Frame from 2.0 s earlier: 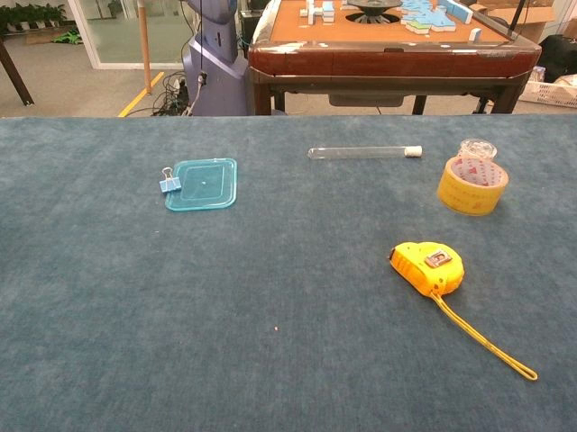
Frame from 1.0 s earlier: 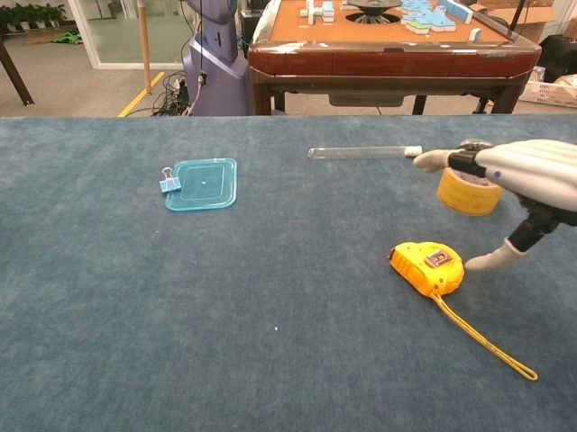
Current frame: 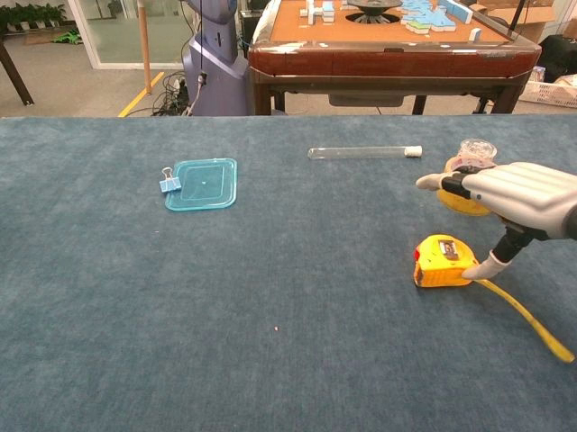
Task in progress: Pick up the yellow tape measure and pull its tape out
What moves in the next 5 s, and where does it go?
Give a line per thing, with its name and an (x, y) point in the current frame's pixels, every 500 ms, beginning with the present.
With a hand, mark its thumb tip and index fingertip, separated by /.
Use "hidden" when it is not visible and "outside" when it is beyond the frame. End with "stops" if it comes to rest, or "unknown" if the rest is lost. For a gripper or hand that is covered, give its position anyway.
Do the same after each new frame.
yellow tape measure: (448, 264) (450, 264) (450, 264) (451, 265) (446, 260) (387, 214) (309, 194) (258, 185) (235, 185) (225, 188) (215, 189)
left robot hand: outside outside outside outside outside outside (86, 179)/(87, 94) (113, 182)/(111, 100) (154, 188)/(150, 112) (170, 188)/(164, 113) (179, 192)/(170, 119)
right robot hand: (463, 274)/(417, 184) (466, 287)/(415, 205) (462, 290)/(415, 223) (456, 291)/(416, 235) (448, 279)/(417, 237) (387, 233)/(363, 189) (307, 210)/(294, 167) (253, 200)/(248, 158) (230, 198)/(228, 158) (217, 201)/(219, 161) (207, 203)/(211, 163)

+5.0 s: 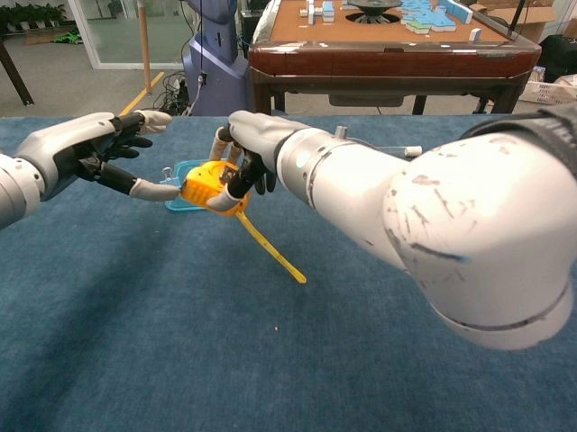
yellow tape measure: (215, 189) (206, 192) (203, 192) (203, 190) (203, 189) (206, 188) (206, 185) (210, 182) (215, 180) (227, 178) (277, 184)
left robot hand: (179, 192)/(170, 119) (180, 191)/(171, 119) (179, 192)/(168, 120) (173, 190)/(161, 118) (163, 185)/(149, 115) (150, 176)/(135, 110) (134, 169)/(128, 118) (122, 164)/(123, 150) (115, 160)/(119, 156) (103, 157)/(108, 152) (70, 140)/(77, 137)
right robot hand: (207, 203)/(211, 163) (196, 206)/(200, 166) (192, 205)/(197, 166) (194, 203)/(198, 164) (198, 203)/(201, 163) (201, 203)/(204, 163) (205, 200)/(208, 161) (210, 196)/(213, 158) (215, 193)/(218, 156) (233, 192)/(232, 154) (294, 200)/(284, 162)

